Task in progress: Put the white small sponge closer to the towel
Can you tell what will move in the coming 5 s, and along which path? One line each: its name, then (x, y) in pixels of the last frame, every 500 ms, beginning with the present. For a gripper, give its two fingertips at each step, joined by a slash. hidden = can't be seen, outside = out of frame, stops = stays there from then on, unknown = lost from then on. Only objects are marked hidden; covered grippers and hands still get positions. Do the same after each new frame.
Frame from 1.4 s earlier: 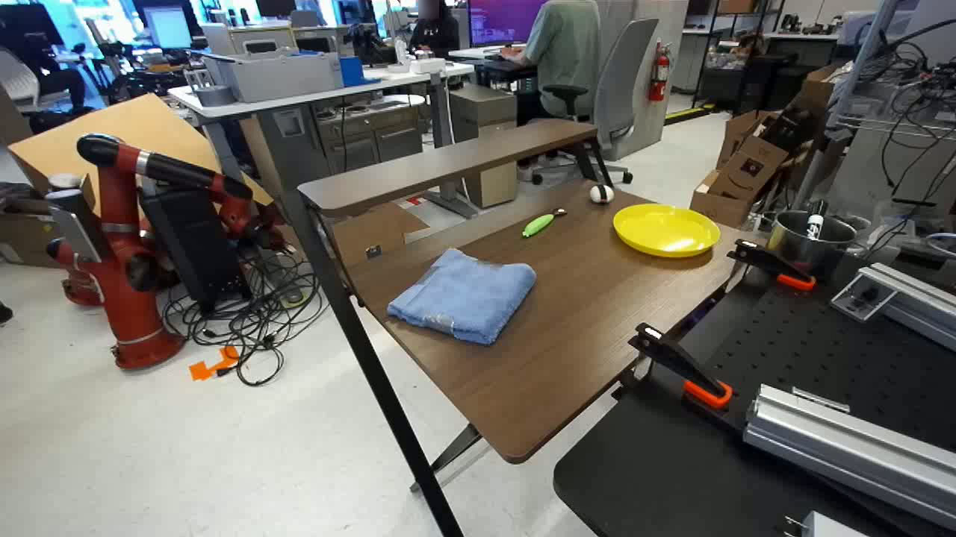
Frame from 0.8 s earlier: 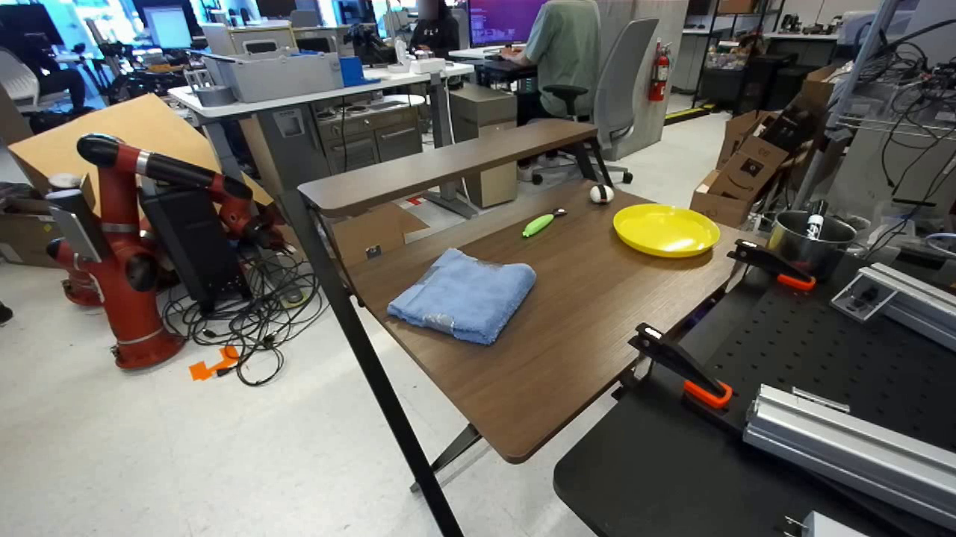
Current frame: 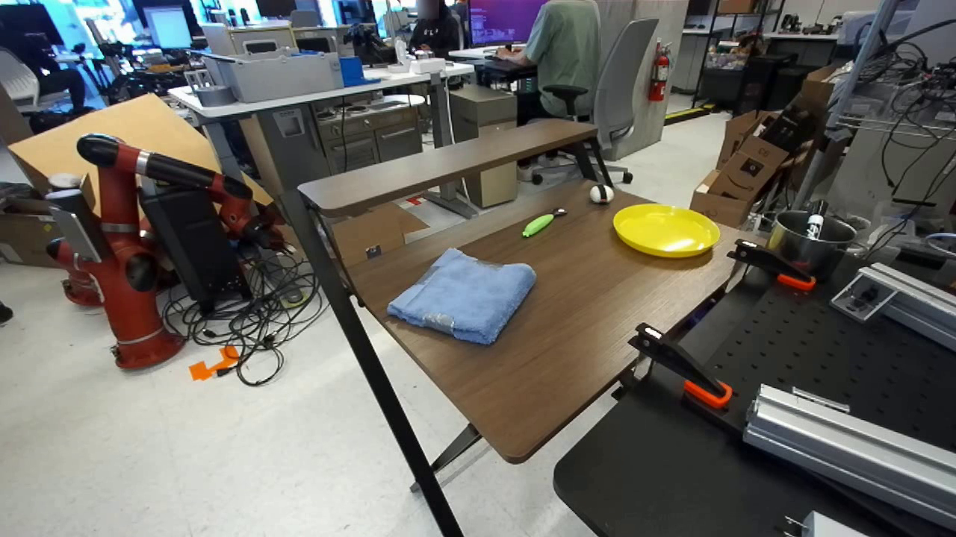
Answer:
gripper: outside outside outside (721, 39)/(688, 51) (671, 91)/(634, 101) (656, 120)/(619, 128) (642, 147)/(606, 155) (627, 168)/(592, 175) (621, 187)/(585, 193) (610, 195)/(589, 199) (602, 194)/(593, 196)

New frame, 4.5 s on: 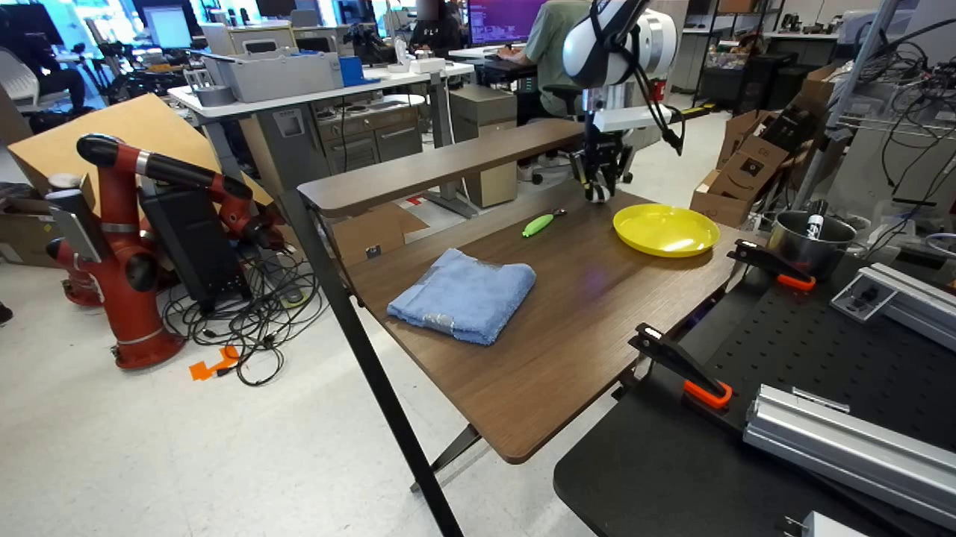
white and black sponge ball: (599, 192) (592, 185) (586, 178) (583, 197) (579, 245) (581, 263) (581, 270) stops
gripper: (610, 195)/(589, 199) (601, 194)/(593, 195) (591, 182)/(582, 184) (591, 197)/(582, 202) (587, 246)/(579, 253) (589, 262)/(582, 270) (590, 269)/(583, 277) (586, 267)/(576, 278) (590, 255)/(565, 284) (596, 231)/(566, 263) (609, 214)/(580, 246)

